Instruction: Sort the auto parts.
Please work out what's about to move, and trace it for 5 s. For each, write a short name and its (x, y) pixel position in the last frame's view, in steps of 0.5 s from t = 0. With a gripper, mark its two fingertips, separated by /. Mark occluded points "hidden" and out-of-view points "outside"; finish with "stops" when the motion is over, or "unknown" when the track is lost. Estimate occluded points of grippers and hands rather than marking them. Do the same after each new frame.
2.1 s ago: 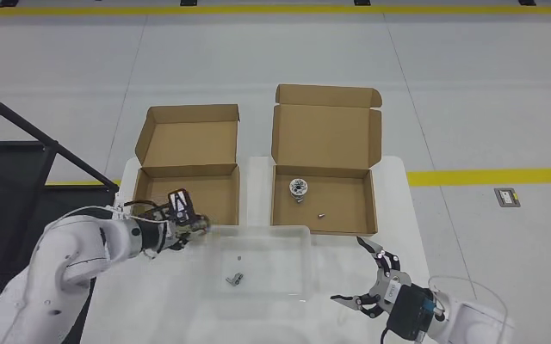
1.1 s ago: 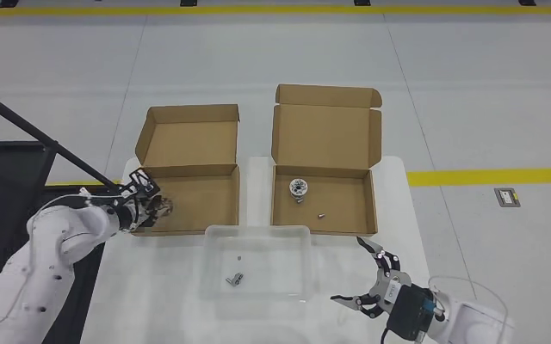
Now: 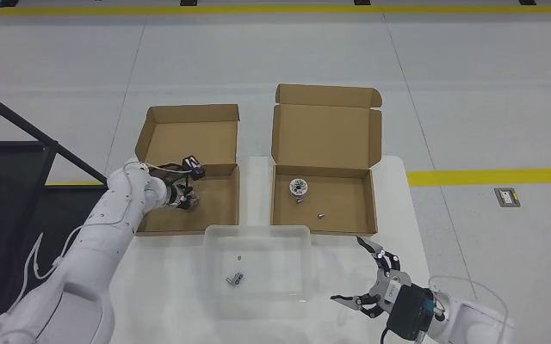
round metal flange: (190, 200) (192, 200) (192, 200) hidden (192, 200) (192, 200) (193, 197) (195, 189) (199, 176) (201, 169) (201, 169)
small metal fitting: (235, 279) (235, 279) (235, 279) (235, 279) (235, 279) (235, 279) (235, 279) hidden (228, 200) stops
clear plastic bin: (257, 271) (257, 271) (257, 271) (257, 271) (257, 271) (257, 271) (251, 262) (236, 239) (243, 220) (251, 213) (251, 213)
open cardboard box: (187, 169) (187, 169) (187, 169) (187, 169) (187, 169) (187, 169) (185, 165) (181, 155) (172, 148) (167, 145) (167, 145)
open cardboard box: (325, 160) (325, 160) (325, 160) (325, 160) (325, 160) (325, 160) (326, 157) (329, 150) (331, 146) stops
silver cylindrical hub: (298, 188) (298, 188) (298, 188) (298, 188) (298, 188) (298, 188) (298, 185) (297, 177) (299, 173) stops
small metal screw: (300, 200) (300, 200) (300, 200) (300, 200) (300, 200) (300, 200) (300, 199) (302, 194) (307, 192) stops
small metal screw: (321, 216) (321, 216) (321, 216) (321, 216) (321, 216) (321, 216) (321, 214) (321, 211) (321, 207) (320, 204) (318, 200)
robot's left gripper: (190, 194)/(194, 200) (185, 185)/(200, 205) (195, 178)/(209, 203) (215, 184)/(224, 215) (237, 250)/(230, 299) (231, 254)/(225, 312) (230, 257)/(248, 302) (228, 258)/(249, 293) (251, 259)/(269, 296) (247, 255)/(267, 303) (239, 257)/(256, 316)

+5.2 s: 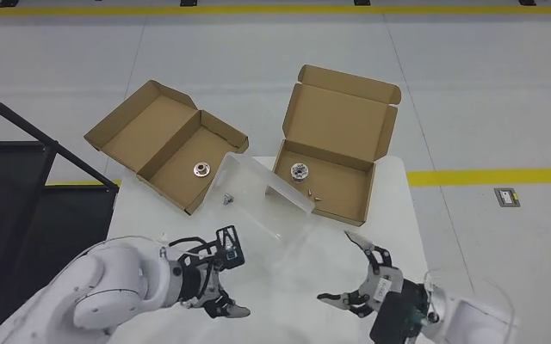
small metal fitting: (228, 200) (228, 200) (228, 200) (228, 200) (228, 200) (228, 200) (228, 200) (228, 200) (221, 205) (201, 259) (201, 274)
clear plastic bin: (251, 213) (251, 213) (251, 213) (251, 213) (251, 213) (251, 213) (251, 213) (251, 213) (249, 215) (241, 255) (242, 267)
robot's left gripper: (232, 255)/(249, 319) (219, 252)/(235, 319) (182, 221)/(204, 281) (128, 222)/(155, 273) (110, 213)/(142, 254) (109, 213)/(141, 254) (109, 213)/(141, 254) (109, 213)/(141, 254) (109, 213)/(141, 254) (111, 214)/(142, 254) (140, 239)/(157, 297)
robot's right gripper: (317, 302)/(348, 229) (310, 293)/(338, 220) (282, 273)/(294, 200) (284, 255)/(289, 190) (270, 229)/(294, 177) (272, 226)/(297, 178) (278, 207)/(297, 180) (285, 201)/(294, 188) (290, 194)/(290, 194) (279, 225)/(279, 224) (274, 248)/(274, 247)

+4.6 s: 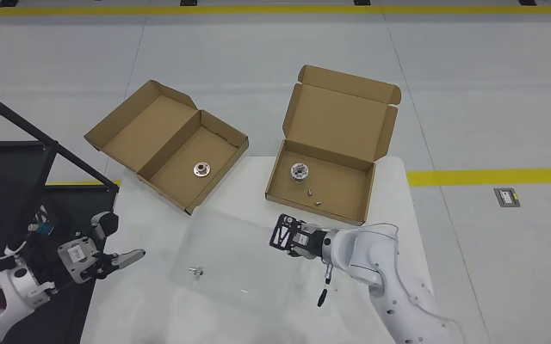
small metal fitting: (196, 272) (202, 275) (209, 278) (214, 280) (214, 280) (214, 280) (214, 280) (213, 281) (213, 282) (212, 283) (210, 286)
clear plastic bin: (239, 265) (243, 267) (247, 269) stops
robot's left gripper: (114, 214)/(146, 257) (145, 245)/(160, 305) (164, 254)/(175, 317) (174, 262)/(182, 330) (177, 262)/(185, 330) (189, 249)/(196, 314) (227, 243)/(225, 287) (233, 259)/(233, 260) (233, 241)/(221, 290) (234, 244)/(215, 294) (229, 251)/(210, 298)
robot's right gripper: (276, 234)/(276, 233) (275, 247)/(275, 247) (275, 257)/(281, 233) (282, 267)/(298, 213) (285, 271)/(304, 213) (306, 293)/(321, 230) (323, 301)/(340, 241) (326, 301)/(343, 242) (323, 300)/(339, 243) (326, 303)/(344, 247) (324, 304)/(341, 247)

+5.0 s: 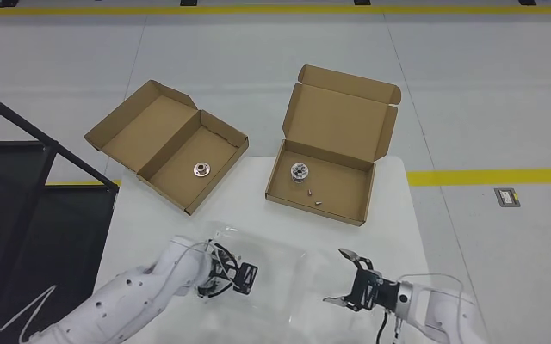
robot's left gripper: (229, 251)/(210, 298) (231, 257)/(211, 299) (227, 251)/(214, 286) (225, 256)/(213, 288) (226, 255)/(205, 290) (227, 257)/(202, 292) (226, 258)/(204, 288) (225, 255)/(200, 287) (225, 249)/(202, 278) (230, 245)/(207, 276) (224, 247)/(204, 273)
robot's right gripper: (324, 304)/(341, 247) (326, 306)/(344, 250) (327, 305)/(345, 248) (328, 304)/(345, 247) (329, 302)/(347, 247) (331, 302)/(350, 247) stops

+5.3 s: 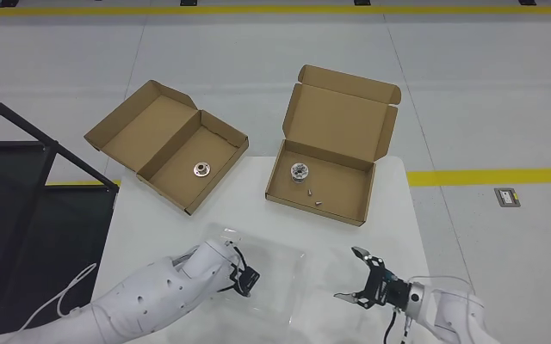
robot's left gripper: (226, 248)/(205, 275) (238, 251)/(215, 280) (238, 256)/(214, 283) (230, 257)/(208, 282) (234, 264)/(211, 288) (225, 270)/(221, 274) (230, 260)/(227, 264) (213, 236)/(211, 242) (203, 230)/(203, 236) (179, 197)/(181, 202) (166, 177)/(169, 181)
robot's right gripper: (335, 299)/(354, 246) (335, 299)/(355, 246) (335, 299)/(355, 246) (336, 298)/(355, 245) (335, 297)/(355, 244) (336, 296)/(356, 244) (334, 293)/(353, 240) (325, 287)/(343, 233) (318, 278)/(336, 224) stops

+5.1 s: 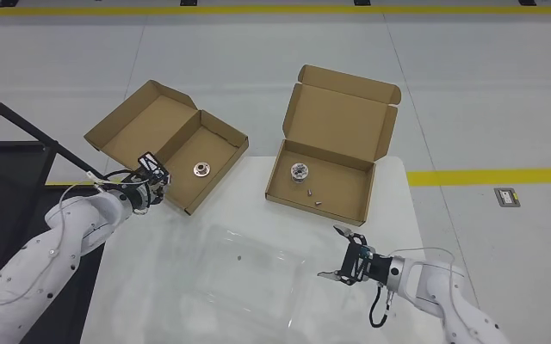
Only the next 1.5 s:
small metal fitting: (166, 179) (172, 182) (185, 186) (197, 194)
robot's left gripper: (166, 177)/(169, 181) (172, 182)/(175, 186) (187, 187)/(190, 191) (198, 194)/(200, 198)

